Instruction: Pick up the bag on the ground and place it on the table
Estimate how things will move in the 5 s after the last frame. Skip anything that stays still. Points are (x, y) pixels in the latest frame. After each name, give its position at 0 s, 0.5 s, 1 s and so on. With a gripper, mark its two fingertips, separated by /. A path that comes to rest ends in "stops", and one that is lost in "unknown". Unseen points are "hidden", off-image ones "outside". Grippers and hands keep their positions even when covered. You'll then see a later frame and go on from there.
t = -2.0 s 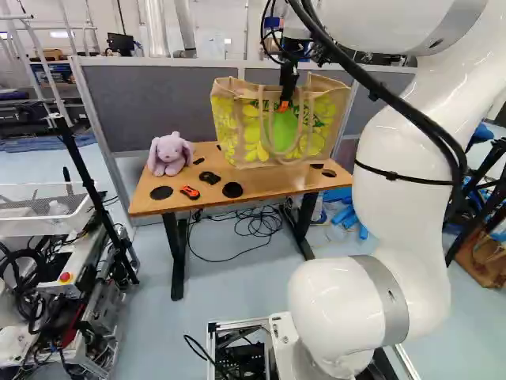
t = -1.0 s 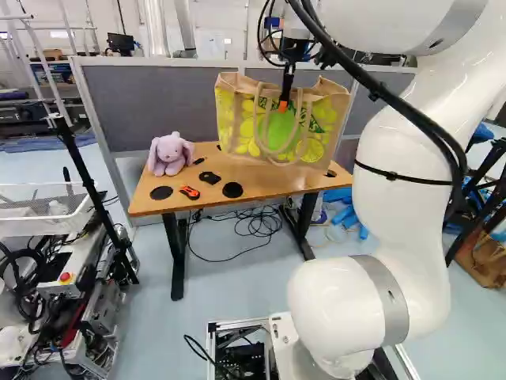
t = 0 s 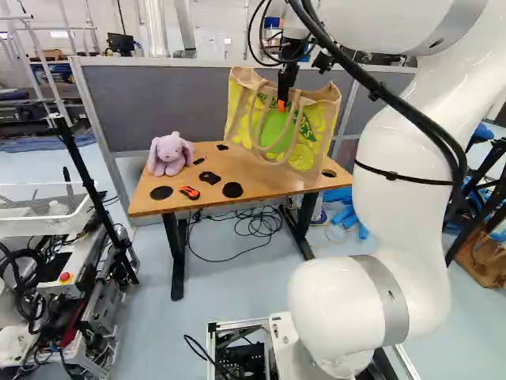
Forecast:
yellow and green tote bag: (281, 127) (282, 127) (283, 128) (281, 135) (278, 142) (276, 145) (273, 148) stops
robot's right gripper: (280, 114)/(280, 114) (281, 114)/(280, 114) (282, 116)/(281, 116) (281, 124)/(281, 124) (279, 131)/(278, 131) (274, 136)/(274, 136) (274, 137)/(273, 137) (275, 135)/(271, 138) (281, 128)/(267, 137) (282, 120)/(267, 129) (283, 111)/(268, 121)

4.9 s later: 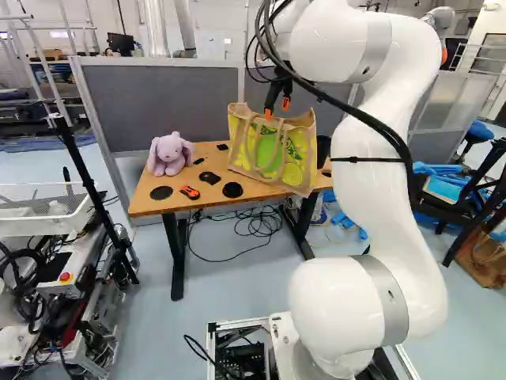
yellow and green tote bag: (271, 149) (271, 149) (271, 149) (271, 148) (270, 148) (268, 143) (265, 139) (263, 135) stops
robot's right gripper: (283, 113)/(268, 123) (284, 104)/(269, 115) (285, 94)/(269, 106) (287, 84)/(270, 97) (287, 84)/(270, 96) (287, 84)/(270, 96) (287, 84)/(270, 96) (287, 84)/(270, 96) (286, 84)/(270, 97) (285, 85)/(271, 99) (282, 88)/(272, 105)

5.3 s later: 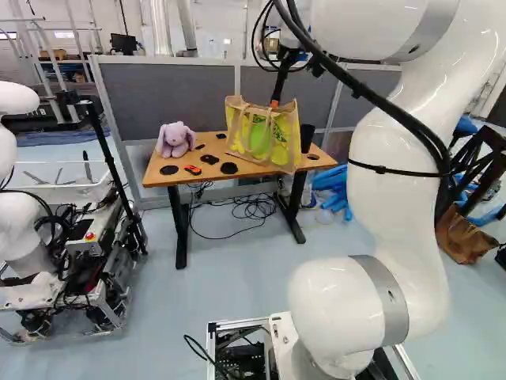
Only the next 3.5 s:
robot's right gripper: (279, 91)/(273, 110) (274, 97)/(275, 120) (269, 106)/(278, 132) (265, 119)/(283, 143) (262, 134)/(287, 153) (261, 148)/(290, 160) (261, 159)/(294, 165) (262, 168)/(296, 169)

